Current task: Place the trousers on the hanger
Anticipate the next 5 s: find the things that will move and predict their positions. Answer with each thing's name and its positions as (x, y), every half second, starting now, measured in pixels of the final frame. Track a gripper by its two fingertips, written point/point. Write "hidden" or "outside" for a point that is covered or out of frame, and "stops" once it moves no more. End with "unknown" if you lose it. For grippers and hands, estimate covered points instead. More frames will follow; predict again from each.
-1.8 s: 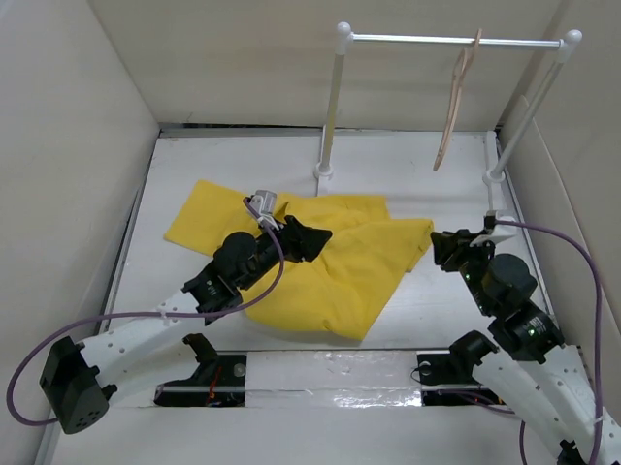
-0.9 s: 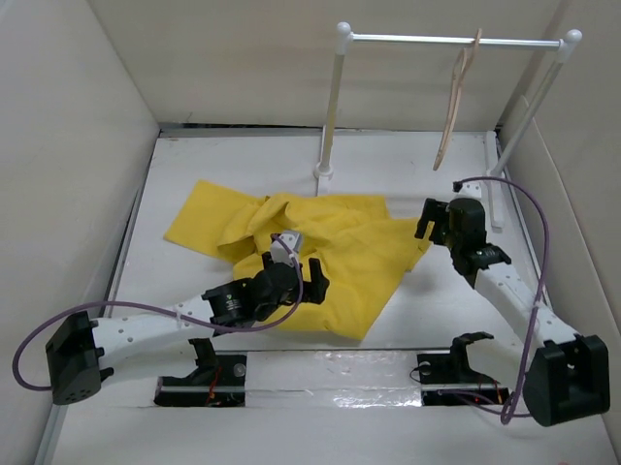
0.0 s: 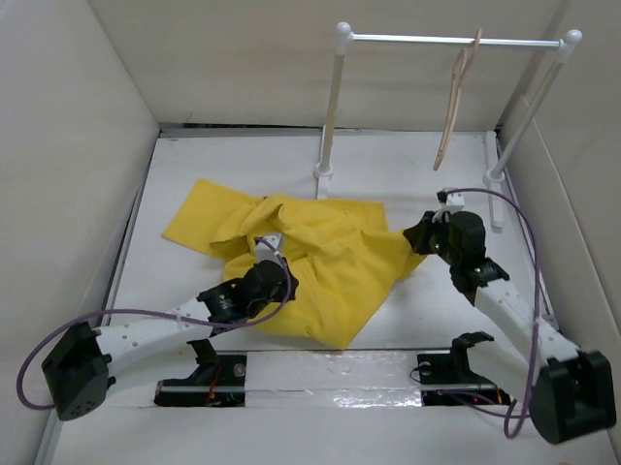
yellow trousers: (299, 257) (292, 266) (295, 268) (297, 269) (299, 267) (323, 266) (348, 266) stops
robot's left gripper: (295, 281)/(297, 281) (289, 255)/(292, 254) (332, 276)/(352, 284) (341, 289)/(359, 298) (328, 291)/(345, 299) (325, 293)/(342, 300) (308, 283)/(331, 289) (222, 222)/(233, 211) (200, 248)/(208, 235) (183, 238)/(193, 226) (187, 230)/(189, 228)
robot's right gripper: (403, 232)/(403, 232) (358, 319)/(364, 314) (413, 239)/(414, 239) (377, 241)/(395, 242) (377, 232)/(377, 232) (436, 211)/(436, 211) (444, 197)/(463, 207) (388, 234)/(388, 234) (370, 235)/(370, 235) stops

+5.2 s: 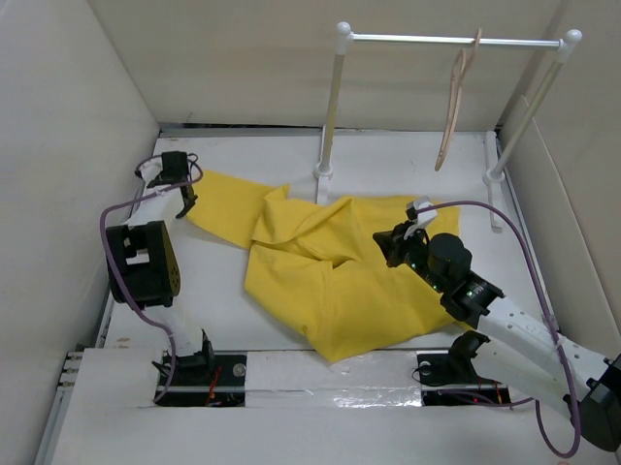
robot's left gripper: (181, 212)/(183, 210) (143, 125)/(146, 122) (133, 166)/(135, 163) (123, 163)/(125, 159) (136, 186)/(137, 183) (136, 177)/(138, 173) (135, 177)/(137, 174) (135, 181)/(137, 178) (142, 189)/(144, 185) (139, 169)/(140, 166) (129, 171)/(130, 168)
robot's right gripper: (373, 234)/(373, 234) (375, 232)/(375, 232) (376, 234)/(376, 234) (380, 232)/(380, 232) (379, 234)/(379, 234) (289, 251)/(303, 226) (258, 253)/(263, 232) (264, 213)/(264, 213) (268, 171)/(268, 171) (269, 169)/(269, 169) (281, 175)/(281, 175)

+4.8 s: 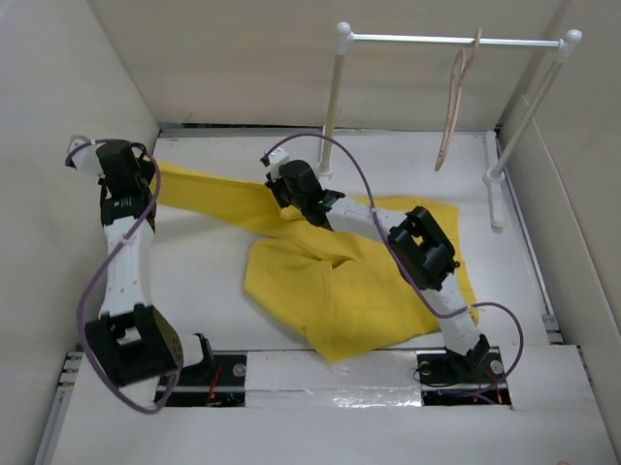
yellow trousers: (341, 261) (341, 260) (340, 259) (338, 256) (336, 255) (336, 255) (336, 255) (331, 250) (326, 243) (318, 245) (312, 247)
robot's left gripper: (139, 164)/(141, 161) (129, 182)/(130, 178) (149, 187)/(151, 184) (152, 157)/(155, 151) (164, 159)/(171, 150) (242, 235)/(254, 227) (244, 257)/(263, 247) (254, 242)/(256, 241) (241, 210)/(243, 209) (190, 240)/(192, 238) (180, 234)/(189, 224)
robot's right gripper: (277, 187)/(277, 187) (281, 163)/(281, 163) (281, 165)/(281, 165) (280, 164)/(285, 161) (291, 166)/(296, 162) (332, 216)/(332, 216) (342, 257)/(348, 252) (339, 266)/(341, 264) (351, 271)/(352, 271) (366, 265)/(367, 265) (372, 261)/(374, 261)

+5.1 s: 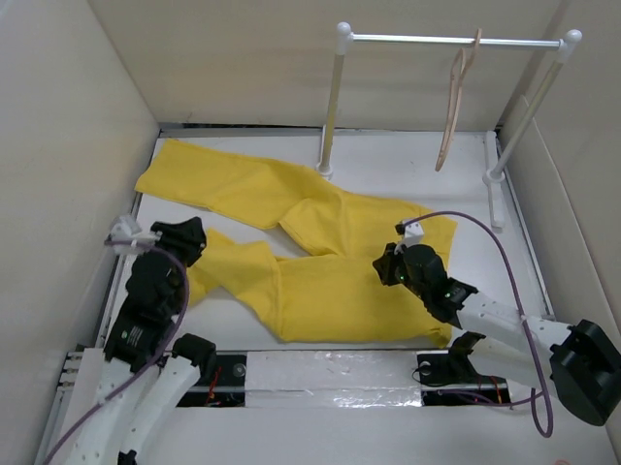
yellow trousers: (312, 247) (312, 247) (312, 247) (315, 246) (318, 245) (319, 246) (319, 246) (319, 246) (336, 228) (342, 228) (332, 235)
robot's left gripper: (192, 225)/(200, 217) (242, 222)/(255, 217) (254, 237)/(271, 236) (260, 246)/(263, 245) (202, 238)/(203, 236) (198, 244)/(199, 243) (210, 244)/(212, 243) (208, 243)/(209, 242) (209, 245)/(210, 243) (219, 253)/(220, 252) (217, 256)/(231, 250)
robot's right gripper: (373, 262)/(373, 262) (375, 261)/(375, 261) (372, 260)/(381, 257) (380, 257)/(391, 254) (401, 246)/(425, 248) (451, 241)/(475, 258) (443, 239)/(458, 250) (436, 243)/(439, 244) (467, 213)/(467, 213) (471, 196)/(492, 210) (363, 244)/(363, 244)

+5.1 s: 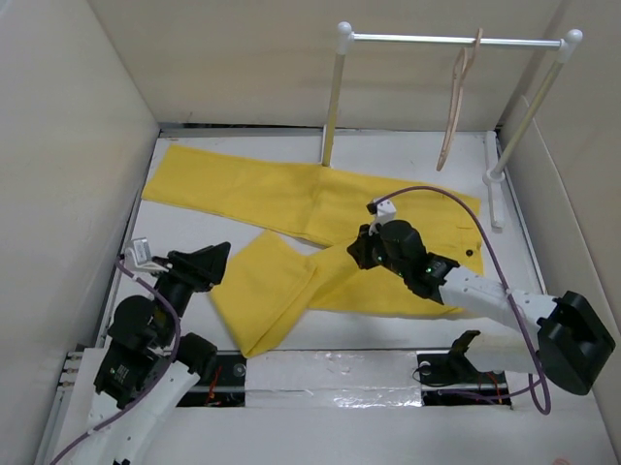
yellow trousers: (328, 237) (328, 237) (328, 237) (328, 237) (328, 237) (330, 234) (316, 234) stops
robot's left gripper: (216, 245)/(229, 242) (284, 257)/(287, 257) (311, 259)/(322, 260) (307, 270)/(318, 271) (304, 269)/(307, 270) (245, 218)/(248, 217) (122, 230)/(124, 228) (118, 228)/(120, 226) (142, 225)/(145, 223) (157, 221)/(159, 219) (161, 221)/(164, 220)
robot's right gripper: (349, 247)/(349, 247) (387, 228)/(387, 228) (393, 236)/(394, 236) (390, 238)/(392, 237) (391, 247)/(394, 247) (380, 281)/(380, 281) (362, 306)/(362, 306) (370, 306)/(370, 306) (363, 281)/(364, 281) (432, 243)/(439, 246) (467, 243)/(481, 256)

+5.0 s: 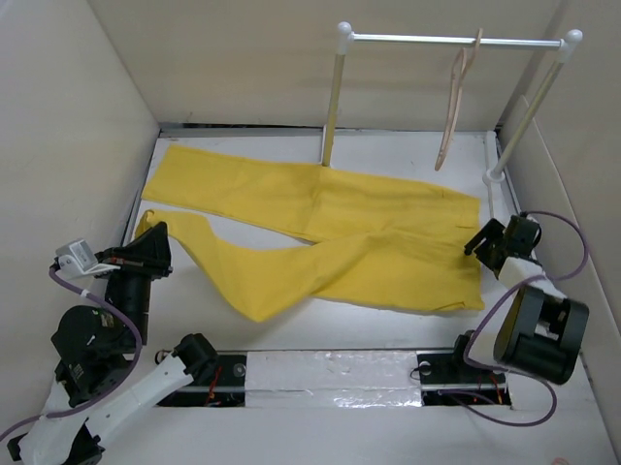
yellow trousers: (317, 233) (319, 225) (319, 220) (321, 221) (329, 228) (329, 241) (340, 241) (343, 238) (323, 224) (321, 216) (326, 209)
robot's left gripper: (162, 221)/(165, 220) (161, 222)/(164, 221) (163, 222)/(166, 221) (159, 224)/(162, 223) (136, 230)/(139, 228) (96, 244)/(98, 242) (141, 226)/(144, 224) (210, 198)/(213, 196) (127, 210)/(129, 207) (129, 183)/(131, 180) (144, 166)/(146, 164)
robot's right gripper: (468, 244)/(484, 258) (467, 215)/(467, 215) (483, 213)/(497, 228) (478, 250)/(488, 264) (502, 247)/(502, 247) (523, 258)/(523, 258) (521, 237)/(521, 237) (514, 230)/(514, 230) (512, 227)/(512, 227) (505, 208)/(505, 208) (495, 189)/(495, 189)

